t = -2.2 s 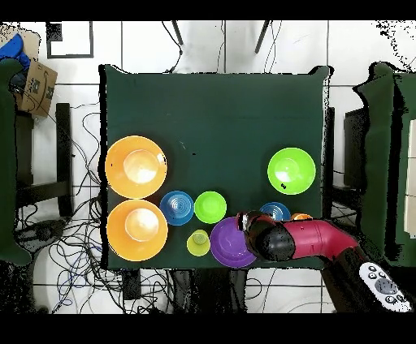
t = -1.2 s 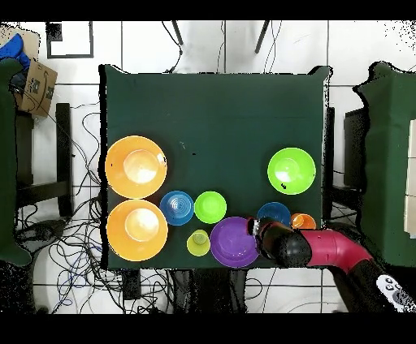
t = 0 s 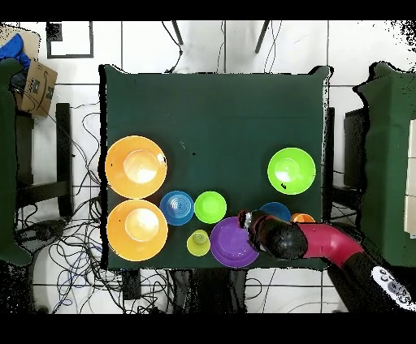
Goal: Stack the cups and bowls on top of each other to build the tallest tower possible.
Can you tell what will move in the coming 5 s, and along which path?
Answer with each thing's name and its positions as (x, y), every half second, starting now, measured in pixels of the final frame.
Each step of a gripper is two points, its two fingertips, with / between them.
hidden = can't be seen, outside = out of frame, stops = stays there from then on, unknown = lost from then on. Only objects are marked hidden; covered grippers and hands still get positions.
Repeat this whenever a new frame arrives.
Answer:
gripper: (241, 212)/(252, 214) (241, 215)/(252, 215) (252, 215)/(264, 216) (259, 213)/(271, 214) (264, 215)/(276, 217) (261, 214)/(272, 216) (257, 213)/(269, 215) (254, 215)/(266, 217) (256, 221)/(268, 223) stops

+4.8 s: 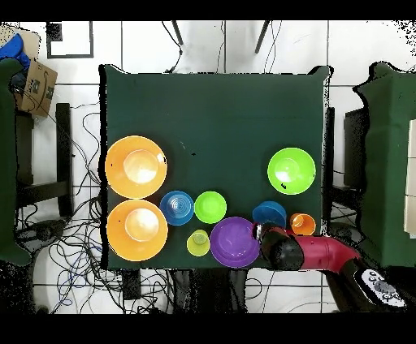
small blue bowl: (269, 217) (272, 214) (277, 214) (277, 214) (277, 214) (277, 214) (277, 214) (277, 214) (277, 214) (281, 214) (284, 214)
orange cup: (302, 224) (302, 224) (305, 224) (305, 224) (305, 224) (305, 224) (305, 224) (305, 224) (305, 224) (310, 224) (313, 225)
gripper: (258, 223)/(269, 225) (258, 222)/(269, 224) (263, 216)/(275, 218) (263, 212)/(275, 214) (257, 209)/(269, 211) (251, 209)/(263, 210) (244, 209)/(256, 210) (241, 209)/(253, 210) (243, 211)/(255, 211) (249, 210)/(260, 212) (253, 211)/(264, 212)

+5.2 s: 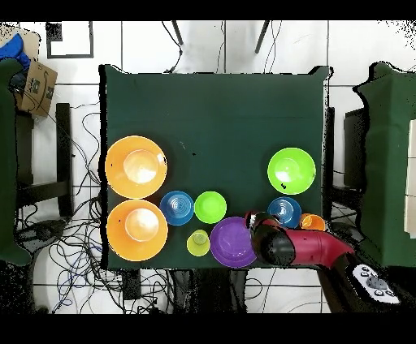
gripper: (253, 211)/(264, 213) (246, 215)/(258, 217) (245, 215)/(256, 216) (244, 210)/(256, 212) (241, 210)/(253, 211) (245, 213)/(257, 215) (254, 213)/(266, 216) (255, 208)/(267, 210) (256, 206)/(268, 207) (260, 204)/(272, 205) (260, 209)/(271, 210)

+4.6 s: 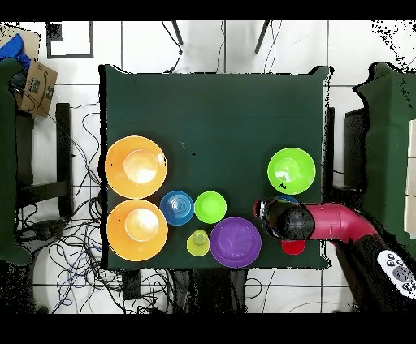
small blue bowl: (284, 212) (284, 212) (284, 212) (284, 212) (285, 212) (283, 211) (277, 208) (265, 197) (227, 183) (210, 179) (212, 178)
gripper: (259, 204)/(271, 206) (260, 210)/(272, 211) (260, 213)/(272, 214) (259, 212)/(271, 212) (266, 209)/(266, 209) (267, 207)/(267, 207) (260, 205)/(260, 205) (249, 196)/(249, 196) (210, 184)/(210, 184) (188, 178)/(188, 178) (194, 177)/(194, 177)

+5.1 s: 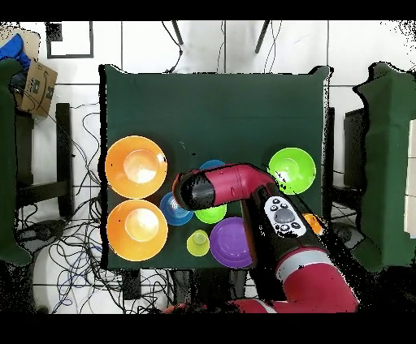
small blue bowl: (214, 178) (218, 170) (222, 164) (224, 162) (225, 162) (225, 162) (225, 162) (218, 161) stops
gripper: (196, 177)/(196, 177) (201, 168)/(201, 168) (205, 162)/(205, 162) (208, 159)/(208, 159) (208, 160)/(208, 160) (208, 160)/(208, 160) (208, 160)/(208, 160) (202, 159)/(214, 160) (202, 159)/(214, 160) (202, 154)/(214, 155) (212, 149)/(225, 151)

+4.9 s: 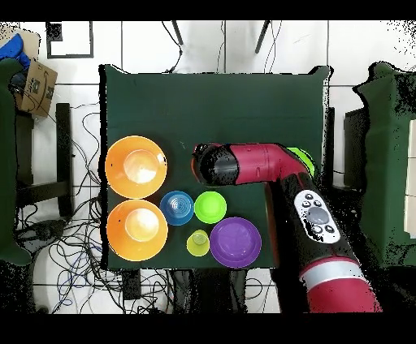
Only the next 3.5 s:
gripper: (209, 149)/(222, 151) (227, 150)/(240, 154) (259, 162)/(272, 167) (261, 175)/(275, 179) (245, 182)/(259, 185) (244, 183)/(258, 186) (232, 191)/(247, 193) (220, 205)/(235, 208)

